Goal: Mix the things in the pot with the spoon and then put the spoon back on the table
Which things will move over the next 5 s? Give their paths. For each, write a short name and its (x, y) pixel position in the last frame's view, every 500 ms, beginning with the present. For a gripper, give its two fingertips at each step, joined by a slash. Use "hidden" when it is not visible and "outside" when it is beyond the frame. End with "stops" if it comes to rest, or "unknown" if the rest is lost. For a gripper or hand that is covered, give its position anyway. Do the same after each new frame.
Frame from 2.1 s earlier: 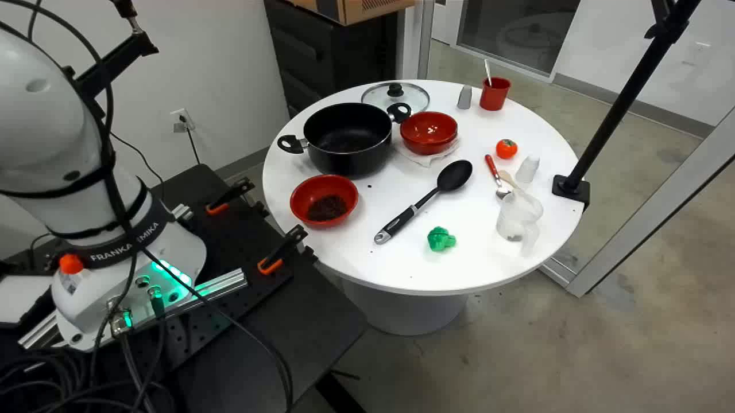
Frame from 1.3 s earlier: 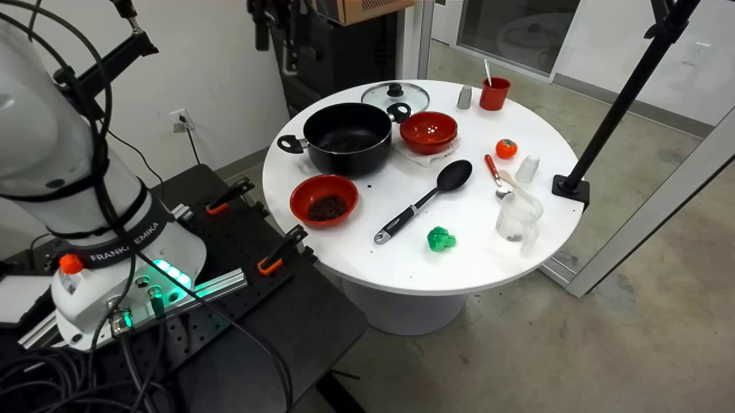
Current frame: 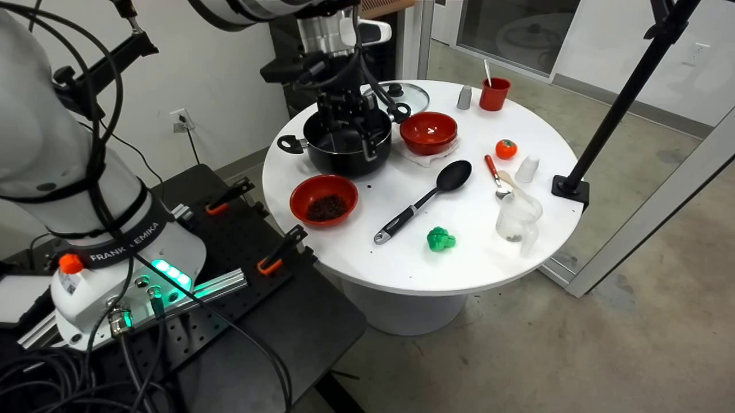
gripper: (372, 157)/(343, 150) (388, 197)/(360, 180) (396, 210)/(366, 193) (391, 208)/(361, 194) (388, 206)/(361, 189) (406, 220)/(378, 205) (407, 226)/(377, 214) (416, 230)/(383, 220) (403, 235)/(372, 222) (387, 241)/(362, 221) (395, 241)/(371, 219)

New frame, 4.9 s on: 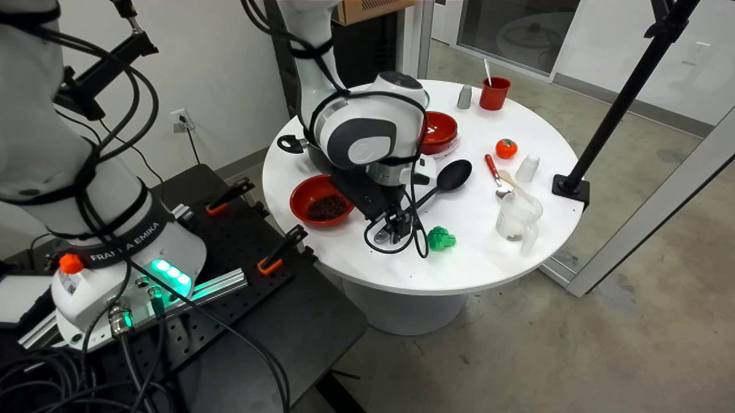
black serving spoon: (426, 198) (426, 198) (426, 198) (426, 198) (426, 198) (424, 198) (426, 194) (433, 175) (431, 149) (407, 126) (383, 102)
gripper: (393, 241)/(370, 220) (394, 237)/(373, 220) (394, 242)/(377, 230) (394, 241)/(382, 232) (396, 242)/(380, 230) (394, 238)/(385, 232) (391, 235)/(381, 227) (396, 212)/(387, 204) (407, 183)/(396, 176) (417, 129)/(402, 127) (385, 117)/(369, 118)

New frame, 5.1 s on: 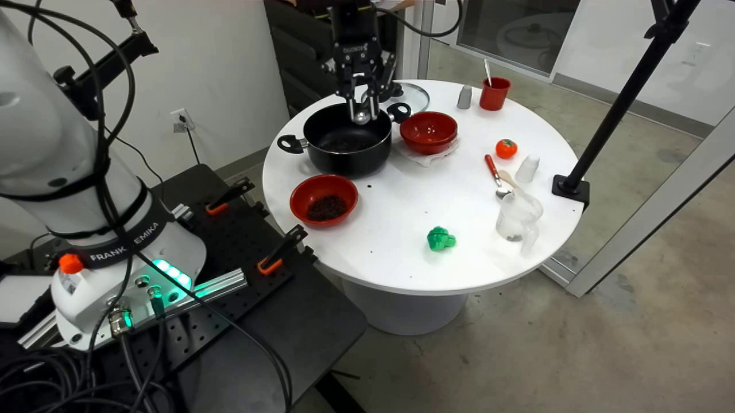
black serving spoon: (377, 96) (349, 118) (332, 134) (325, 138) (320, 140) (323, 141) (332, 142) (341, 143) (335, 142) (329, 141) (326, 140)
gripper: (376, 119)/(359, 121) (344, 137)/(329, 141) (332, 152)/(317, 158) (322, 150)/(309, 157) (307, 148)/(294, 156) (305, 146)/(294, 154) (315, 142)/(305, 150) (319, 141)/(308, 149) (309, 142)/(298, 151) (297, 138)/(286, 147) (302, 135)/(291, 143)

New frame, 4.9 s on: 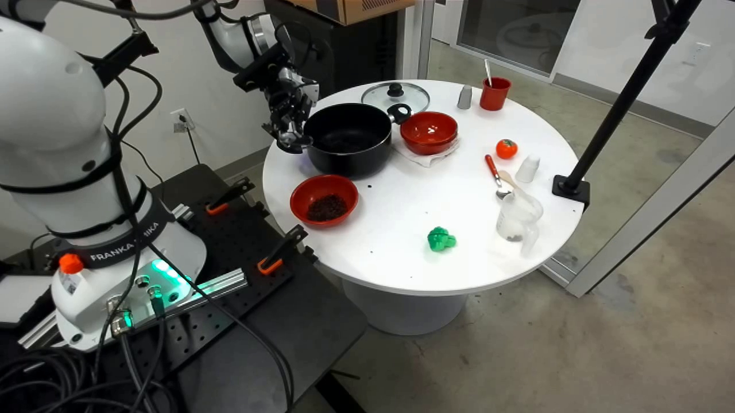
black serving spoon: (324, 140) (334, 139) (343, 139) (335, 142) (325, 146) (315, 148) (318, 139) (312, 123) (314, 117) (327, 127) (315, 115)
gripper: (300, 136)/(289, 144) (309, 132)/(298, 139) (322, 132)/(311, 139) (334, 150)/(322, 156) (309, 166)/(297, 172) (297, 162)/(285, 168) (298, 150)/(286, 156) (298, 132)/(287, 139) (297, 120)/(287, 129) (304, 125)/(294, 135) (287, 105)/(279, 119)

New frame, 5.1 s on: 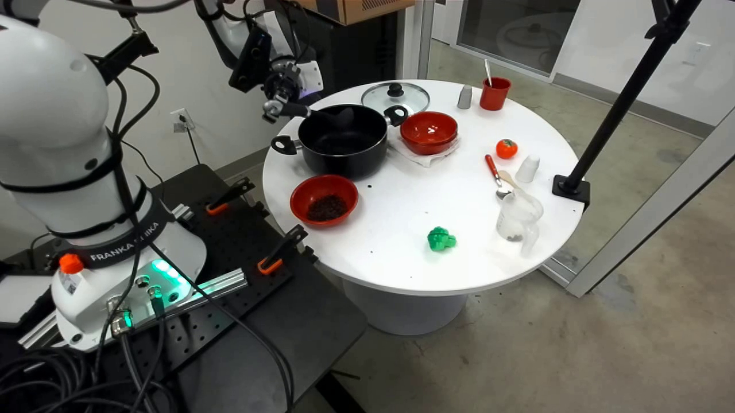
black serving spoon: (314, 114) (306, 106) (310, 96) (312, 105) (314, 126) (316, 140) (320, 144) (320, 142) (332, 137) (342, 136) (339, 146)
gripper: (284, 101)/(276, 116) (269, 86)/(264, 102) (268, 68)/(267, 86) (272, 74)/(270, 92) (286, 106)/(280, 121) (300, 139)/(291, 150) (305, 151)/(294, 159) (303, 148)/(292, 156) (312, 140)/(300, 147) (326, 137)/(315, 143) (321, 148)/(309, 155)

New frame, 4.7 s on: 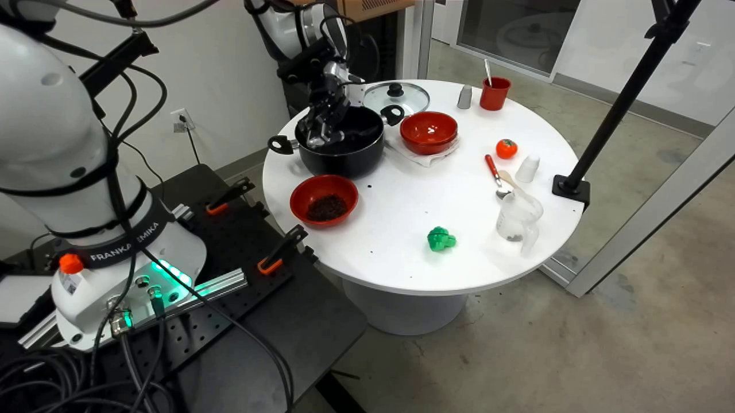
black serving spoon: (345, 137) (335, 149) (317, 151) (321, 142) (324, 132) (327, 122) (321, 113) (316, 104) (312, 104) (310, 116) (309, 128)
gripper: (327, 140)/(315, 146) (316, 153)/(303, 160) (297, 162)/(285, 169) (290, 156)/(278, 163) (289, 140)/(277, 147) (310, 126)/(299, 134) (313, 112)/(303, 122) (286, 76)/(279, 91) (271, 73)/(264, 89) (271, 82)/(264, 98) (280, 106)/(272, 120)

